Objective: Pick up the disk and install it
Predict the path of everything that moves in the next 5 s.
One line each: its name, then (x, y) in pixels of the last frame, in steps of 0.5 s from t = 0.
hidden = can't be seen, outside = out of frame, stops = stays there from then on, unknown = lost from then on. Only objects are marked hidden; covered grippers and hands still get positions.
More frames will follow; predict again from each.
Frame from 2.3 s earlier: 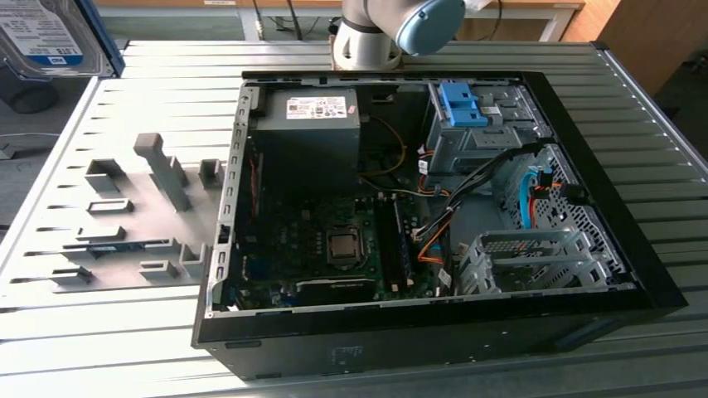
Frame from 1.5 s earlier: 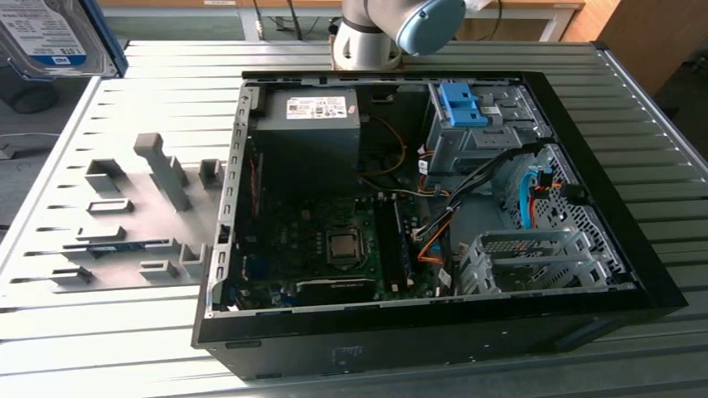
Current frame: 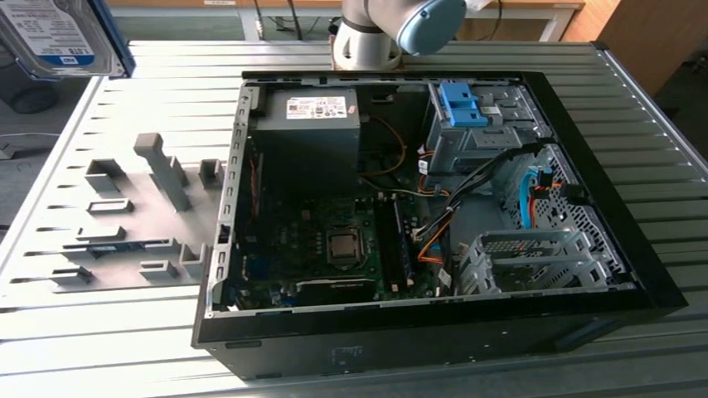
hard disk in blue caddy: (59, 27) (62, 27) (65, 27) (69, 27) (73, 27) (77, 27) (82, 27) (86, 27) (91, 27) (97, 27) (104, 27)

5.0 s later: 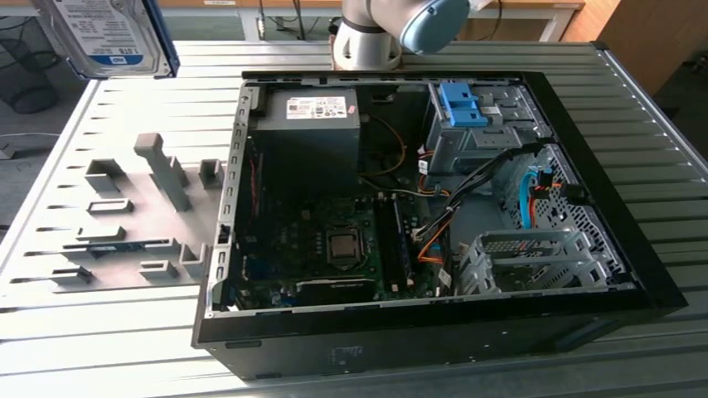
hard disk in blue caddy: (104, 27) (109, 27) (114, 27) (119, 27) (124, 27) (129, 27) (135, 27) (140, 27) (146, 27) (152, 27) (158, 27)

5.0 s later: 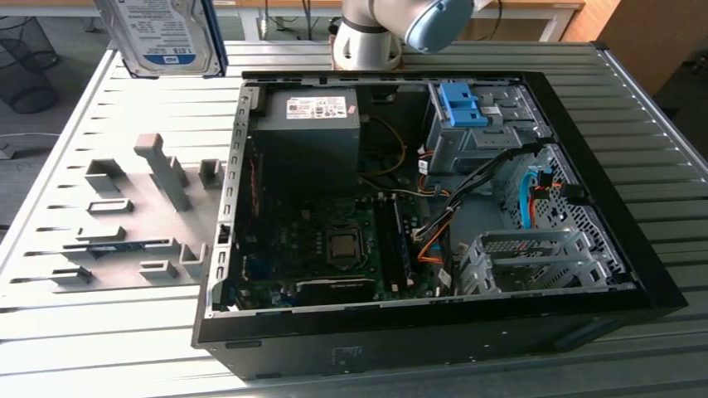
hard disk in blue caddy: (158, 27) (164, 27) (171, 26) (178, 26) (184, 25) (190, 25) (196, 25) stops

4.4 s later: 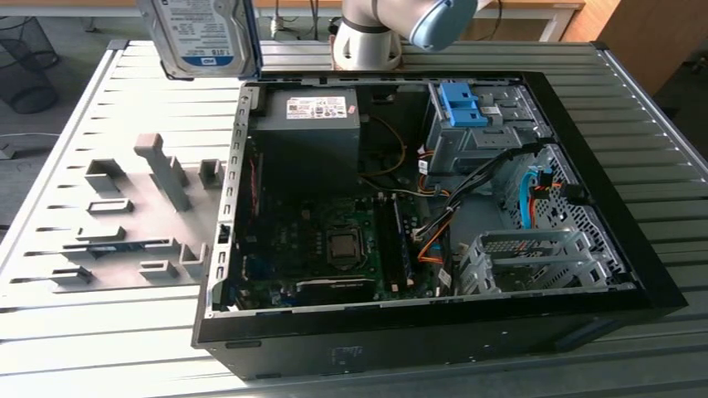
hard disk in blue caddy: (198, 28) (197, 29) (199, 30) (201, 30) (207, 30) (212, 30) (214, 30) (216, 30) (218, 30) (221, 30) (224, 30)

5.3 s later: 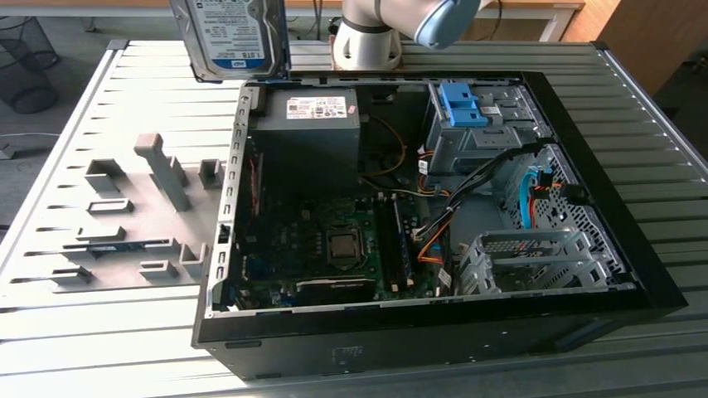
hard disk in blue caddy: (227, 30) (232, 30) (237, 30) (242, 30) (248, 30) (254, 30) (261, 30) (268, 30) stops

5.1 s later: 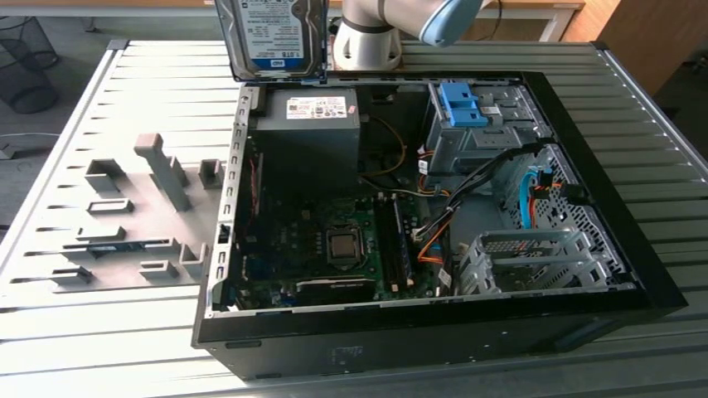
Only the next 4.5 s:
hard disk in blue caddy: (271, 30) (271, 30) (271, 30) (277, 30) (285, 30) (300, 30) (312, 30) (314, 30) stops

